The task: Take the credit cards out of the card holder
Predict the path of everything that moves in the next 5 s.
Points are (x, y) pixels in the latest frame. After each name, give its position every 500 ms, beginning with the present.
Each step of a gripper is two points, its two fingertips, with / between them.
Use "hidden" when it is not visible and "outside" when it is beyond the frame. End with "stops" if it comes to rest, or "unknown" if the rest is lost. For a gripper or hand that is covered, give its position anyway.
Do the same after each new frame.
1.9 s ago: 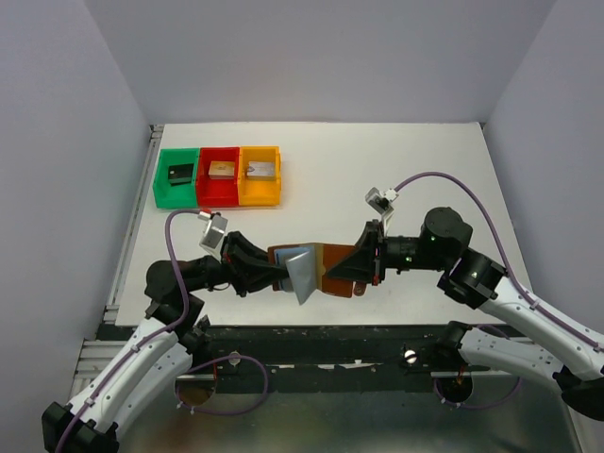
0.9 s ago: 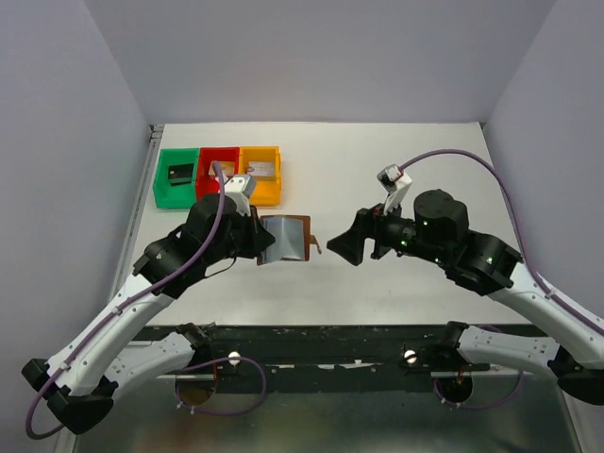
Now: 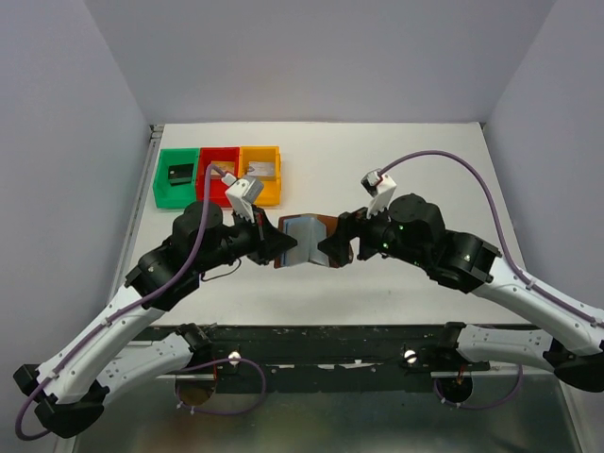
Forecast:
brown leather card holder: (312, 241) (314, 245) (315, 250) (316, 253) (316, 252) (316, 250) (315, 251) (314, 251) (315, 250) (317, 250) (319, 258)
robot's left gripper: (295, 241)/(296, 241) (297, 245)/(298, 245) (294, 245)/(298, 249) (290, 245)/(296, 253) (291, 252)/(294, 256) (294, 252)/(296, 254) (295, 253)/(295, 254) (292, 252)/(292, 252) (292, 250)/(293, 251) (289, 247)/(292, 249) (254, 247)/(278, 252)
robot's right gripper: (320, 244)/(348, 229) (326, 245)/(339, 236) (329, 242)/(329, 242) (329, 246)/(329, 246) (329, 245)/(329, 245) (330, 245)/(330, 245) (330, 251)/(335, 243) (328, 253)/(337, 241) (324, 249)/(331, 238) (330, 248)/(330, 248) (329, 259)/(329, 259)

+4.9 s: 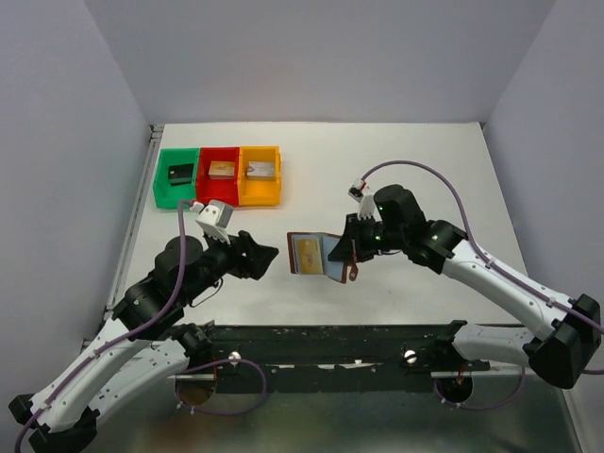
brown leather card holder: (320, 256) (314, 268) (314, 270) stops
gold credit card: (309, 256) (304, 270) (304, 270) (306, 270) (311, 273) (311, 273) (311, 273) (311, 273) (310, 273) stops
robot's left gripper: (254, 243)/(278, 250) (279, 263)/(292, 267) (300, 267)/(307, 268) (304, 273)/(309, 274) (306, 274)/(311, 274) (306, 273)/(310, 272) (307, 272)/(311, 271) (307, 272)/(311, 271) (307, 272)/(309, 271) stops
robot's right gripper: (331, 257)/(331, 257) (323, 270)/(323, 270) (324, 269)/(324, 269) (326, 271)/(327, 271) (330, 271)/(343, 271) (340, 239)/(347, 236) (313, 272)/(317, 270) (338, 278)/(341, 277) (357, 278)/(360, 277) (325, 247)/(328, 245) (308, 270)/(311, 270)

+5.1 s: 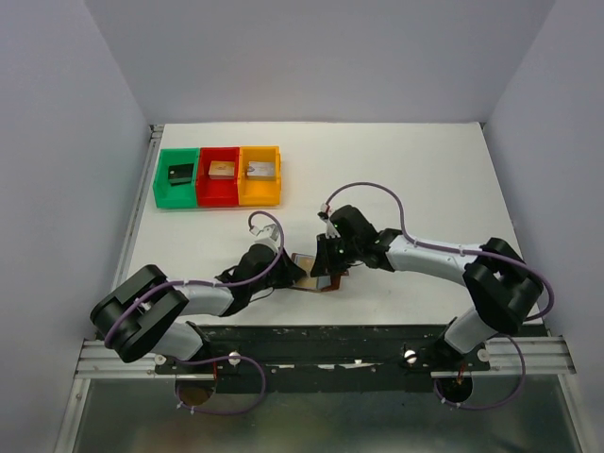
robot's left gripper: (303, 272)/(305, 272) (300, 273)/(302, 273) (298, 274)/(300, 273) (294, 275)/(298, 275) (292, 277)/(296, 276) stops
robot's right gripper: (312, 273)/(315, 273) (324, 276)/(326, 276) (326, 272)/(330, 272) (324, 259)/(330, 258) (297, 262)/(305, 261) (307, 274)/(318, 274) (308, 274)/(319, 275) (311, 271)/(322, 273) stops

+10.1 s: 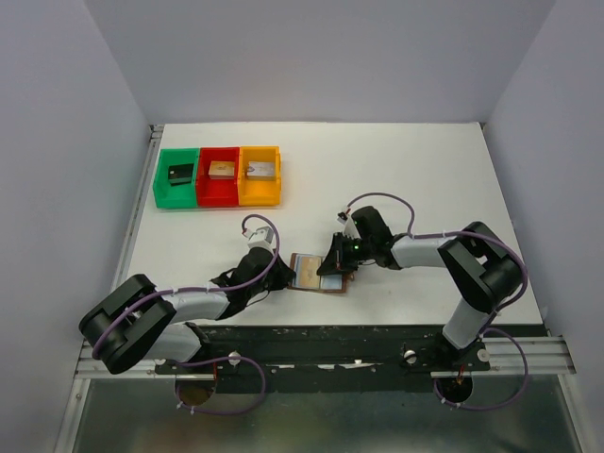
robot's right gripper: (318, 273)/(320, 273) (321, 272)/(322, 272) (313, 268)/(323, 270) (312, 268)/(321, 271) (310, 267)/(318, 270) (308, 265)/(316, 269) (306, 268)/(312, 272) (303, 271)/(309, 275) (305, 274)/(311, 276) (309, 275)/(315, 277) (313, 273)/(319, 275)

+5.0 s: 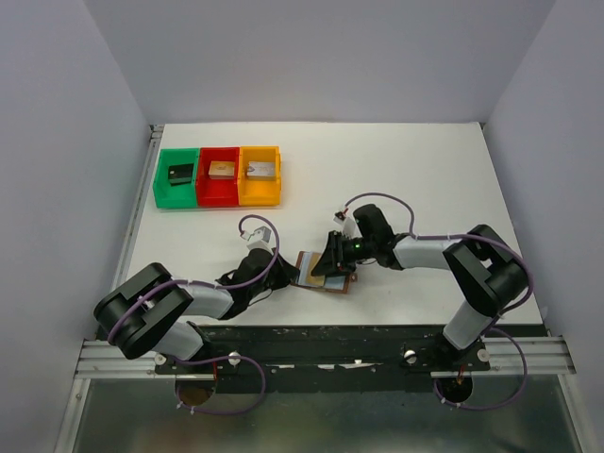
gold credit card: (317, 270) (321, 269) (326, 269) (337, 270) (344, 260) (333, 278) (324, 300) (324, 303) (315, 296) (271, 267) (236, 243)
robot's left gripper: (299, 271)/(299, 271) (299, 271)/(299, 271) (298, 272)/(298, 272) (297, 273)/(297, 273) (294, 259)/(319, 254) (294, 243)/(309, 258) (308, 282)/(309, 294) (310, 290)/(310, 296) (309, 291)/(309, 291) (248, 244)/(248, 244) (227, 235)/(227, 235)
robot's right gripper: (313, 273)/(319, 275) (316, 272)/(322, 274) (324, 269)/(326, 270) (334, 271)/(335, 271) (349, 259)/(349, 259) (333, 291)/(333, 291) (325, 304)/(325, 304) (325, 305)/(325, 305) (323, 300)/(326, 285) (340, 263)/(353, 251) (334, 271)/(346, 261)

